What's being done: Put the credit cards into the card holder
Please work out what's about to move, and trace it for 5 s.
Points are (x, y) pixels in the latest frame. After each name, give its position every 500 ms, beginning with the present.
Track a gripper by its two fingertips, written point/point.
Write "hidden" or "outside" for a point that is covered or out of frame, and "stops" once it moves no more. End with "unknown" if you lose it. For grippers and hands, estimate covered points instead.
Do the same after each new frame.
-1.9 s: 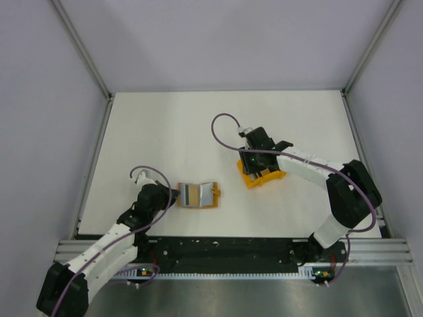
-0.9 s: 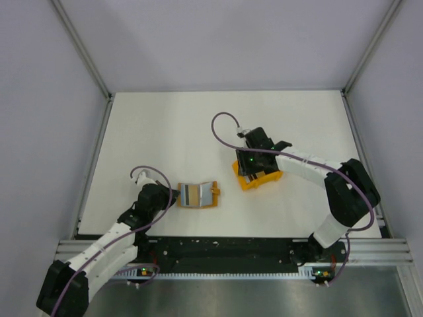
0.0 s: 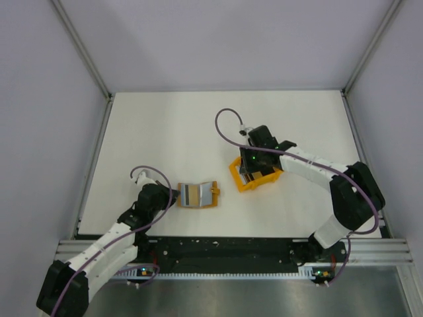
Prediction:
yellow bin with cards: (254, 172) (254, 172) (249, 174) (246, 176) (246, 176) (246, 176) (246, 176) (245, 176) (244, 177) (242, 178) (240, 178)
robot's right gripper: (241, 172)/(243, 171) (245, 169)/(245, 169) (239, 171)/(239, 171) (244, 167)/(251, 167) (228, 177)/(238, 176) (223, 180)/(232, 178) (223, 178)/(230, 177) (224, 177)/(233, 175) (220, 179)/(229, 177) (220, 180)/(227, 178) (221, 179)/(225, 179)

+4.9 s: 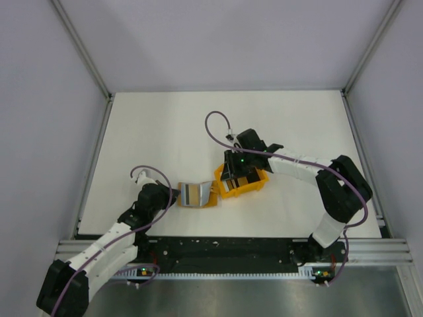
robot's right gripper: (221, 179)/(225, 179) (222, 179)/(223, 179) (218, 180)/(229, 179) (217, 182)/(224, 181) (218, 181)/(222, 181) (217, 180)/(226, 179) (215, 185)/(223, 184) (214, 184)/(221, 184) (216, 184)/(221, 183) stops

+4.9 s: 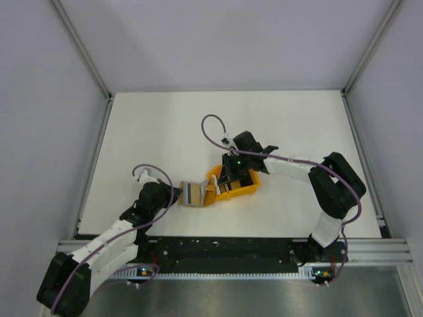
yellow bin with cards: (233, 181) (239, 180) (245, 178) (245, 178) (246, 178) (249, 176) (251, 175) stops
robot's right gripper: (218, 184)/(218, 184) (228, 179)/(231, 179) (250, 172)/(254, 172) (229, 177)/(240, 173) (226, 184)/(236, 178) (232, 181)/(239, 177) (234, 180)/(240, 176) (238, 179)/(243, 175) (240, 177)/(244, 175) (241, 179)/(246, 176) (240, 174)/(241, 174)

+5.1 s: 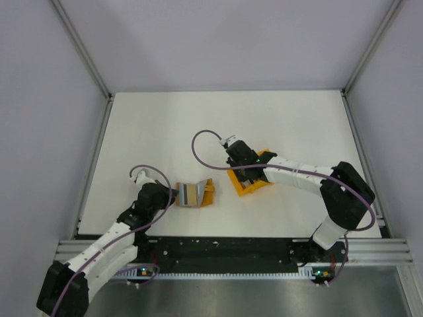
yellow bin with cards: (253, 173) (251, 174) (248, 176) (246, 178) (244, 181) (243, 183) (243, 184) (243, 184) (245, 183) (254, 179) (257, 177)
robot's left gripper: (176, 191)/(176, 191) (176, 191)/(176, 191) (176, 191)/(176, 191) (177, 192)/(177, 192) (177, 192)/(177, 192) (177, 192)/(177, 192) (177, 192)/(177, 192) (172, 187)/(178, 183) (187, 178)/(194, 175) (220, 179)/(226, 178) (232, 184)/(233, 184)
robot's right gripper: (240, 175)/(241, 174) (234, 180)/(239, 178) (231, 185)/(237, 181) (228, 187)/(234, 184) (227, 187)/(232, 184) (228, 186)/(230, 185) (229, 184)/(230, 184) (239, 170)/(249, 168) (244, 175)/(255, 173) (259, 177)/(271, 176) (243, 170)/(253, 171)

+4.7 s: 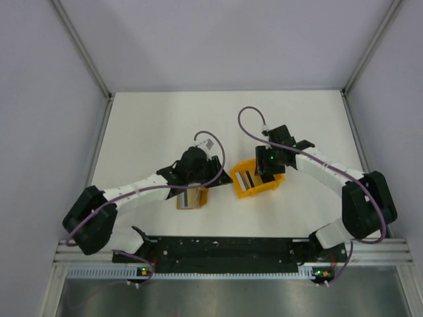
robot's left gripper: (226, 182)/(232, 180) (234, 184)/(234, 183) (234, 186)/(234, 186) (235, 186)/(235, 186) (235, 185)/(235, 185) (235, 185)/(235, 185) (236, 185)/(236, 185) (236, 185)/(236, 185) (235, 186)/(235, 186) stops
robot's right gripper: (256, 174)/(267, 173) (240, 171)/(250, 172) (238, 174)/(247, 176) (234, 177)/(243, 179) (234, 175)/(243, 178) (234, 175)/(243, 178) (235, 176)/(244, 178) (237, 175)/(243, 176) (239, 175)/(241, 175) stops

